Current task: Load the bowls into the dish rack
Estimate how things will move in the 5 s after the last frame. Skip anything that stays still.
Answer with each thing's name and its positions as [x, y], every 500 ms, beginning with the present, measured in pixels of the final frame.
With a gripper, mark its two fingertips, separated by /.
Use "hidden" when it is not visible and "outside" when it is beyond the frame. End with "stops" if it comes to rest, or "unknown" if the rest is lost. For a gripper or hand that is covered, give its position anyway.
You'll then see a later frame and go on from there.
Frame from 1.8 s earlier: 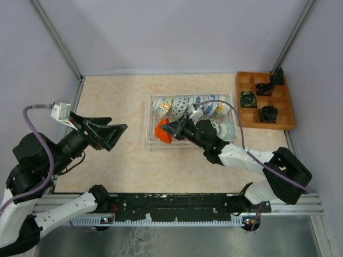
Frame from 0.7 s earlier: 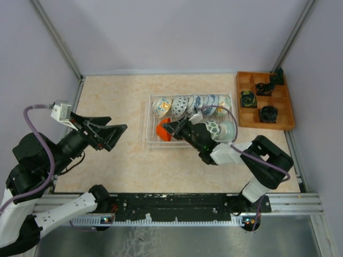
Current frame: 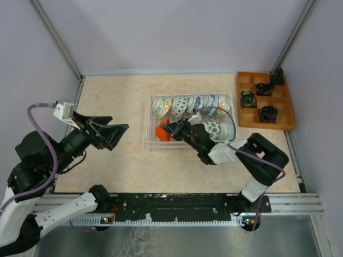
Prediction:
orange bowl: [163, 131] [166, 131] [169, 131] [168, 131] [168, 131] [171, 132] [173, 133] stops
robot's left gripper: [113, 117]/[128, 124] [114, 117]/[129, 124] [120, 118]/[134, 125] [128, 120]/[143, 126] [148, 126]/[165, 129] [158, 128]/[170, 128] [165, 129]/[179, 128] [160, 121]/[175, 119] [155, 125]/[172, 117] [167, 144]/[184, 133] [172, 144]/[188, 132]
robot's right gripper: [162, 126]/[162, 126] [165, 126]/[166, 126] [172, 128]/[177, 130] [182, 128]/[188, 130] [185, 127]/[195, 129] [199, 133]/[210, 133] [203, 142]/[214, 141] [187, 146]/[204, 142] [183, 153]/[197, 145] [191, 167]/[204, 158] [192, 178]/[203, 167]

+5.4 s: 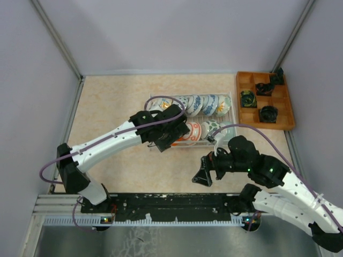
robot's left gripper: [171, 145]/[187, 133] [169, 147]/[185, 134] [168, 147]/[184, 135] [167, 148]/[182, 135] [165, 150]/[181, 137] [164, 150]/[180, 137] [155, 149]/[171, 137] [147, 142]/[165, 134] [144, 133]/[163, 131] [129, 135]/[147, 137] [125, 129]/[144, 131]
robot's right gripper: [192, 179]/[203, 168] [192, 180]/[203, 169] [192, 180]/[203, 169] [192, 180]/[203, 169] [192, 180]/[203, 169] [192, 180]/[203, 169] [192, 177]/[204, 167] [192, 171]/[206, 163] [182, 150]/[199, 146] [182, 133]/[200, 129] [186, 127]/[205, 124]

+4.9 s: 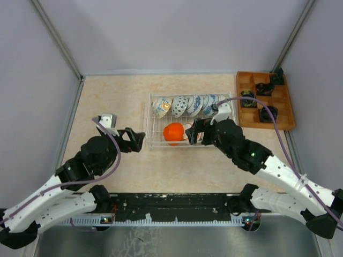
robot's left gripper: [125, 130]/[144, 133] [119, 123]/[136, 120] [113, 130]/[128, 126] [109, 130]/[124, 126] [102, 126]/[118, 123] [102, 125]/[118, 124] [102, 123]/[119, 123] [102, 134]/[118, 132] [109, 122]/[125, 125] [109, 132]/[125, 134] [108, 131]/[124, 132]
robot's right gripper: [186, 130]/[205, 127] [193, 118]/[213, 118] [222, 120]/[242, 121] [239, 119]/[258, 123] [237, 114]/[256, 117] [234, 116]/[253, 117] [232, 116]/[251, 115] stops

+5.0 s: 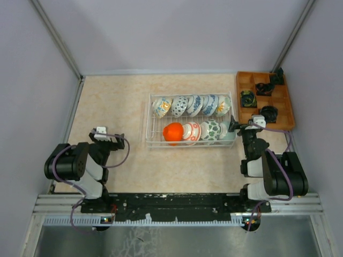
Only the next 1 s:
robot's left gripper: [106, 132]/[122, 133] [107, 126]/[123, 127] [108, 121]/[125, 122]

